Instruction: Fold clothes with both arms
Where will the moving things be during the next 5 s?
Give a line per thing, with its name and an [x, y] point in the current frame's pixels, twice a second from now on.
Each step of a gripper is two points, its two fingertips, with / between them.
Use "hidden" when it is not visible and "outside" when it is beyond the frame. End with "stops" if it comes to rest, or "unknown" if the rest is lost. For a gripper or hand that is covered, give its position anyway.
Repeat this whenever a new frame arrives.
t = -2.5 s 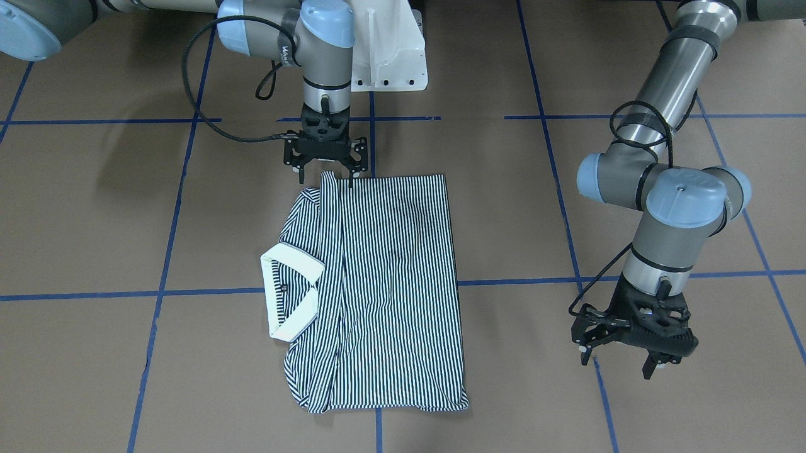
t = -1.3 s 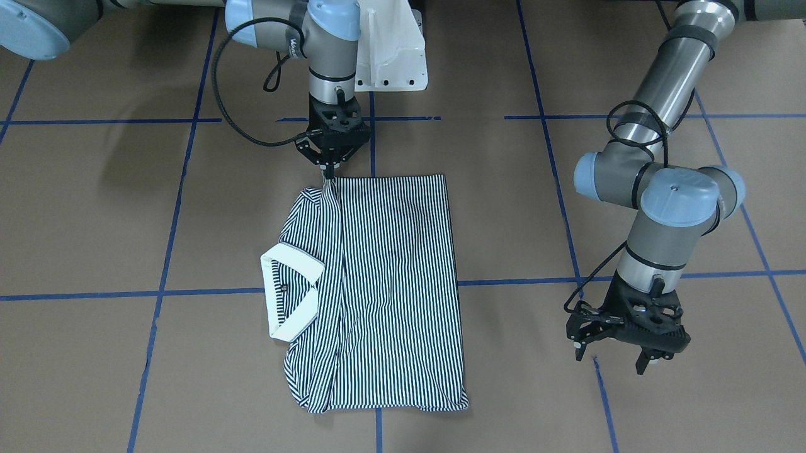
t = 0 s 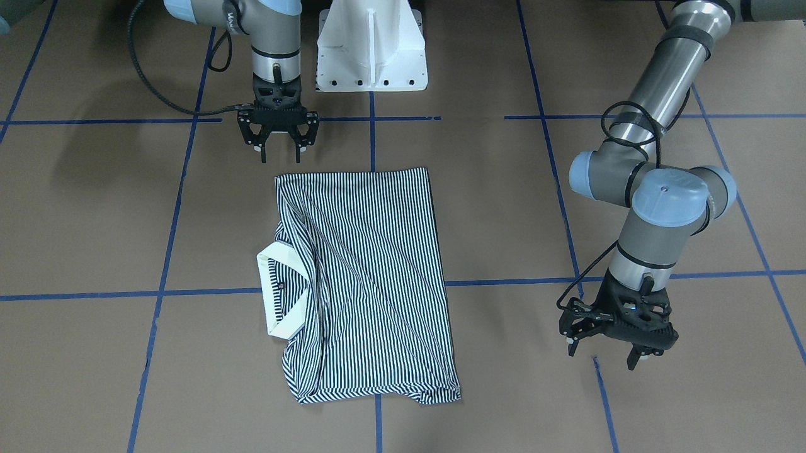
robot's left gripper: [627, 366]/[573, 353] [623, 364]/[569, 351] [623, 361]/[570, 348] [625, 359]/[572, 348] [625, 359]/[572, 347] [626, 358]/[574, 347] [626, 358]/[574, 346] [626, 358]/[574, 346] [626, 357]/[573, 346] [587, 336]/[538, 325] [498, 242]/[457, 231]
robot's right gripper: [298, 164]/[266, 164] [319, 217]/[271, 216] [327, 265]/[308, 265] [333, 269]/[323, 269] [328, 270]/[317, 271] [320, 271]/[320, 271] [312, 278]/[312, 278] [276, 279]/[275, 279] [280, 281]/[255, 283] [289, 272]/[238, 278] [263, 207]/[220, 210]

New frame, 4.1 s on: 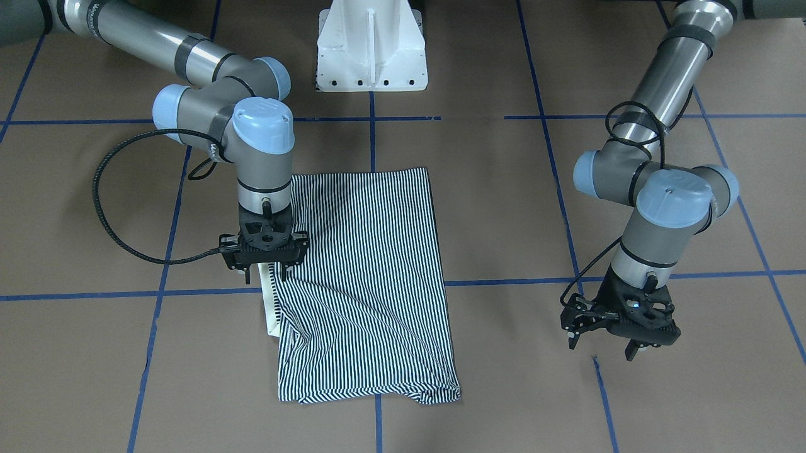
robot's left gripper: [625, 357]/[573, 346] [576, 328]/[528, 318] [489, 229]/[449, 218] [446, 174]/[416, 170] [434, 171]/[415, 172] [433, 173]/[414, 174] [430, 177]/[411, 179] [424, 178]/[409, 179] [414, 177]/[413, 177] stops
robot's right gripper: [281, 282]/[253, 284] [285, 266]/[235, 273] [263, 200]/[222, 203] [262, 182]/[230, 182] [260, 184]/[229, 182] [258, 184]/[227, 183] [258, 185]/[227, 183] [258, 185]/[227, 183] [260, 186]/[231, 183] [306, 187]/[277, 176] [323, 199]/[293, 184]

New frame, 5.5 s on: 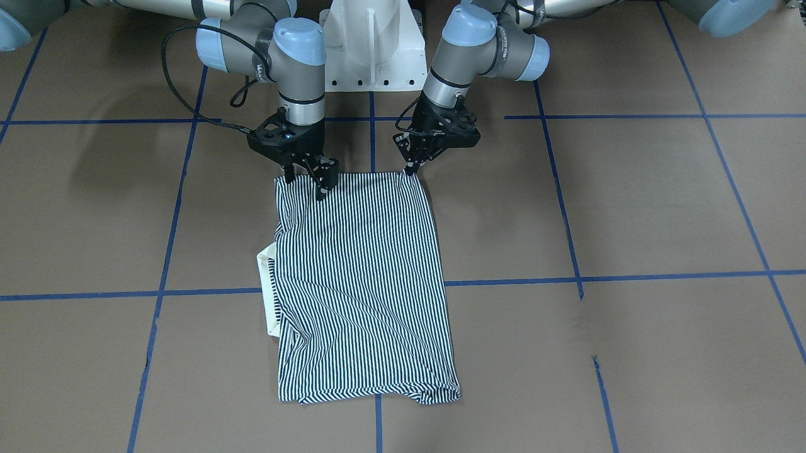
striped shirt with white collar: [361, 288] [361, 288] [361, 288] [361, 288] [361, 286] [360, 252] [360, 234] [360, 217] [360, 221] [360, 232] [360, 232]
robot's left gripper: [409, 175]/[409, 175] [408, 174]/[408, 174] [408, 173]/[407, 173] [408, 173]/[407, 173] [407, 172]/[407, 172] [408, 130]/[407, 130] [425, 76]/[424, 76] [433, 149]/[432, 149] [439, 207]/[438, 207] [436, 241]/[436, 242] [444, 251]/[437, 252]
robot's right gripper: [322, 201]/[292, 185] [320, 203]/[291, 188] [320, 204]/[292, 189] [316, 203]/[298, 193] [311, 195]/[310, 195] [313, 157]/[312, 157] [301, 101]/[300, 101] [310, 141]/[309, 140] [319, 210]/[318, 209] [321, 247]/[319, 246] [326, 254]/[311, 247]

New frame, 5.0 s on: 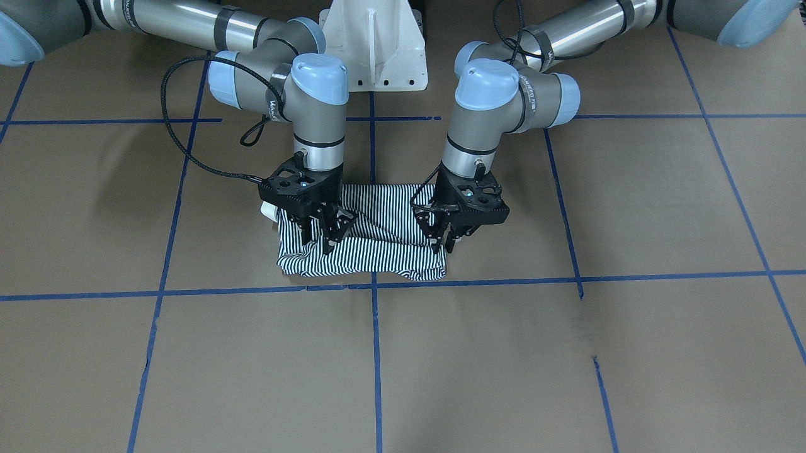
striped shirt with white collar: [360, 232] [360, 232] [360, 236] [360, 243] [360, 249] [360, 249] [360, 249] [363, 252] [366, 255] stops
robot's left gripper: [446, 251]/[436, 252] [499, 255]/[453, 248] [510, 257]/[462, 247] [512, 256]/[464, 247] [510, 254]/[463, 247] [469, 250]/[424, 247] [447, 263]/[403, 262] [475, 290]/[430, 292] [512, 315]/[464, 314] [559, 261]/[503, 252] [757, 211]/[685, 195]
robot's right gripper: [328, 254]/[310, 246] [360, 238]/[318, 225] [368, 226]/[325, 218] [340, 273]/[296, 262] [292, 342]/[243, 330] [291, 339]/[238, 331] [284, 330]/[231, 323] [281, 329]/[229, 322] [280, 323]/[228, 317] [229, 274]/[174, 273] [13, 202]/outside

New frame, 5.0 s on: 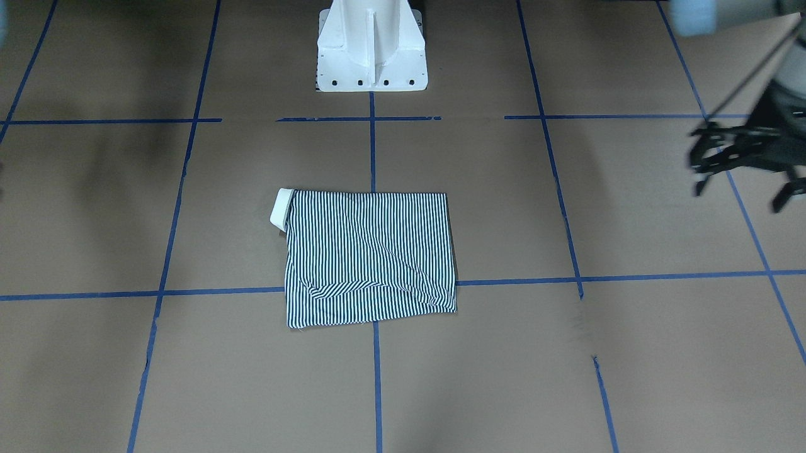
robot's left gripper: [770, 208]/[699, 193] outside/[762, 172] outside/[768, 174] outside outside outside stops

